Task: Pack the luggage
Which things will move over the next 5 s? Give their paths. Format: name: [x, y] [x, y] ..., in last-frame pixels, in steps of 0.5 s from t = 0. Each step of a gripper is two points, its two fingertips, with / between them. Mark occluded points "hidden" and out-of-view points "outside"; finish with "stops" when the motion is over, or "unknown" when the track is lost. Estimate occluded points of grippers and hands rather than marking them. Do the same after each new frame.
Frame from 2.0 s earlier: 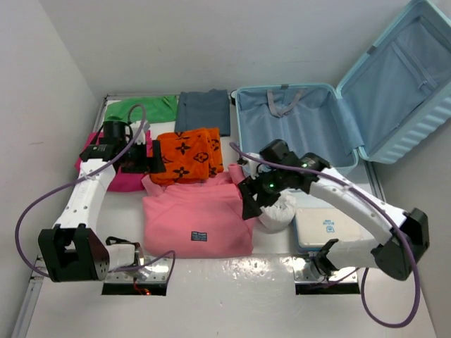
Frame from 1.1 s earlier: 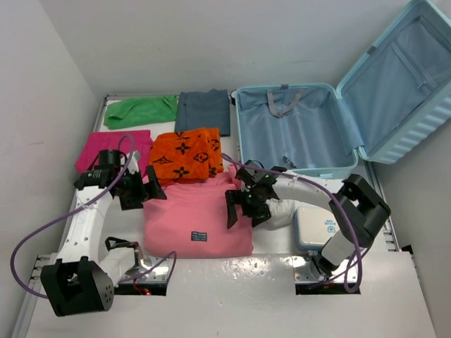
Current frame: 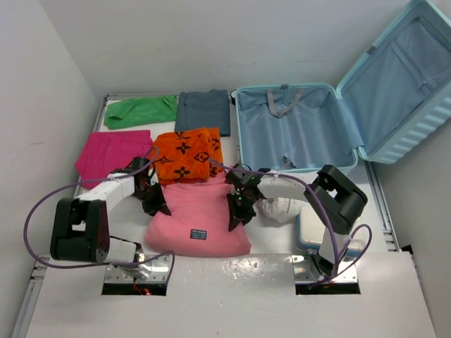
pink hoodie: [199, 217] [202, 189] [219, 158] [277, 134] [300, 130] [290, 139] stops
robot's left gripper: [169, 216]/[171, 215] [178, 196]/[179, 196] [189, 152]/[190, 152] [257, 127]/[259, 128] [272, 141]/[275, 141] [259, 143]/[269, 145] [255, 133]/[275, 139] [236, 156]/[253, 173] [253, 210]/[264, 230] [276, 205]/[288, 224] [289, 205]/[296, 214]
robot's right gripper: [231, 230]/[233, 229] [219, 217]/[222, 216] [244, 167]/[248, 166] [313, 136]/[317, 136] [321, 146]/[324, 146] [315, 150]/[322, 148] [315, 136]/[337, 132] [330, 134]/[353, 133] [329, 165]/[352, 166] [334, 167]/[357, 171] [334, 168]/[357, 172]

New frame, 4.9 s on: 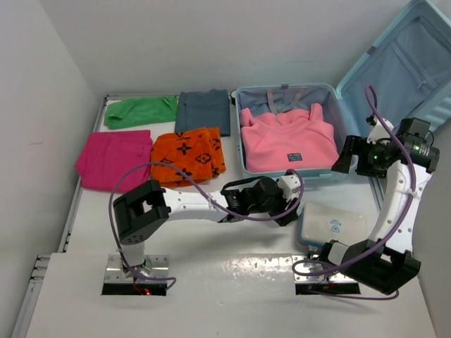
white drawstring pouch: [284, 201] [285, 201] [285, 195] [284, 178] [280, 94] [258, 108] stops
robot's left gripper: [289, 204]/[298, 216] [281, 200]/[297, 217] [290, 204]/[291, 205] [269, 194]/[269, 195] [280, 103]/[280, 103] [261, 113]/[261, 113] [253, 98]/[253, 101] [248, 78]/[259, 96] [235, 104]/[255, 122] [241, 195]/[254, 207] [258, 201]/[271, 211]
robot's right gripper: [333, 168]/[357, 172] [333, 166]/[356, 171] [333, 166]/[355, 170] [332, 165]/[353, 169] [338, 161]/[358, 168] [343, 165]/[360, 173] [346, 165]/[361, 176] [349, 161]/[365, 170] [330, 212]/[351, 220] [346, 234]/[375, 240] [344, 237]/[368, 242]

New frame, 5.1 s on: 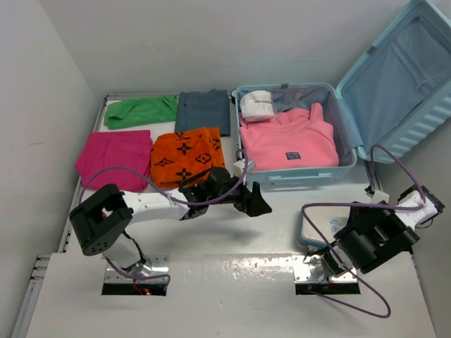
white and blue first aid box: [332, 228] [311, 227] [296, 227] [274, 225] [264, 224] [262, 223] [264, 225] [265, 224] [266, 221] stops
robot's left gripper: [258, 200]/[272, 209] [234, 212]/[249, 216] [234, 214]/[247, 215] [228, 211]/[240, 210] [217, 225]/[230, 221] [225, 229]/[237, 225] [235, 231]/[245, 225] [235, 228]/[246, 223] [255, 178]/[263, 179] [236, 183]/[246, 183] [224, 206]/[236, 204]
robot's right gripper: [342, 237]/[364, 242] [321, 235]/[339, 232] [309, 230]/[324, 227] [292, 221]/[303, 220] [295, 214]/[299, 215] [287, 211]/[290, 211] [288, 213]/[289, 213] [287, 216]/[289, 215] [268, 222]/[269, 222] [275, 203]/[283, 200] [278, 210]/[290, 199]

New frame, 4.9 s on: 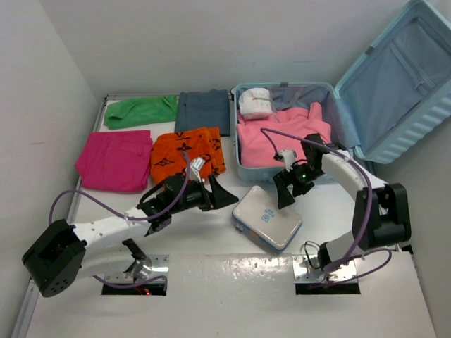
white and blue first aid box: [267, 219] [258, 221] [248, 228] [247, 229] [249, 226] [245, 221] [240, 217] [238, 213] [239, 210] [243, 208] [242, 203]
robot's left gripper: [227, 200]/[239, 199] [217, 219]/[230, 215] [215, 229]/[229, 222] [211, 199]/[224, 191] [209, 235]/[225, 227] [219, 221]/[233, 211] [223, 212]/[236, 205] [221, 213]/[233, 208] [223, 211]/[235, 205] [230, 216]/[241, 216] [238, 214]/[246, 211]
robot's right gripper: [278, 207]/[292, 196] [269, 223]/[277, 211] [247, 230]/[261, 226] [247, 230]/[266, 233] [250, 225]/[266, 231] [247, 227]/[258, 238] [242, 226]/[251, 235] [237, 219]/[248, 230] [238, 216]/[248, 226] [245, 216]/[252, 224] [242, 213]/[248, 222]

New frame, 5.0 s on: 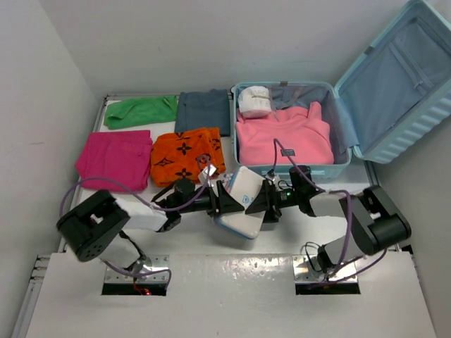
white and blue first aid box: [242, 203] [259, 155] [264, 146] [262, 135] [271, 129] [308, 128] [292, 134] [316, 91] [303, 96] [301, 97] [299, 105]
robot's left gripper: [238, 212]/[246, 209] [245, 156]/[251, 171] [254, 151]/[256, 153] [253, 146]/[254, 145] [245, 138]/[247, 138] [169, 104]/[179, 98] [157, 111]/[169, 108] [160, 114]/[171, 106] stops
robot's right gripper: [244, 210]/[249, 219] [280, 156]/[287, 150] [278, 155]/[284, 152] [268, 148]/[271, 146] [264, 137]/[266, 136] [307, 117]/[322, 112] [283, 128]/[299, 119] [312, 86]/[328, 73] [298, 102]/[306, 85] [301, 105]/[303, 86] [298, 118]/[296, 95]

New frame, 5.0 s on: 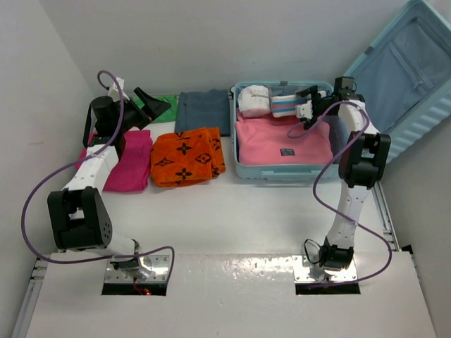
white and blue first aid box: [299, 104] [297, 114] [297, 113] [299, 106] stops
orange patterned towel: [187, 157] [187, 157] [187, 157] [187, 157] [187, 157] [187, 157] [188, 158] [180, 164] [179, 165] [181, 165] [232, 124]
robot's left gripper: [157, 113]/[169, 104] [158, 115]/[170, 106] [160, 119]/[171, 110] [153, 118]/[169, 111] [155, 162]/[172, 152] [148, 175]/[166, 162] [163, 174]/[173, 166] [154, 177]/[158, 174] [155, 177]/[159, 174] [167, 159]/[170, 158] [217, 125]/[220, 126]
robot's right gripper: [298, 117]/[296, 95] [299, 135]/[294, 111] [279, 133]/[278, 131] [291, 122]/[294, 112] [228, 120]/[238, 108] [199, 140]/[219, 140] [200, 147]/[222, 146] [197, 159]/[218, 157] [194, 167]/[206, 166] [195, 169]/[197, 169] [249, 129]/[251, 128]

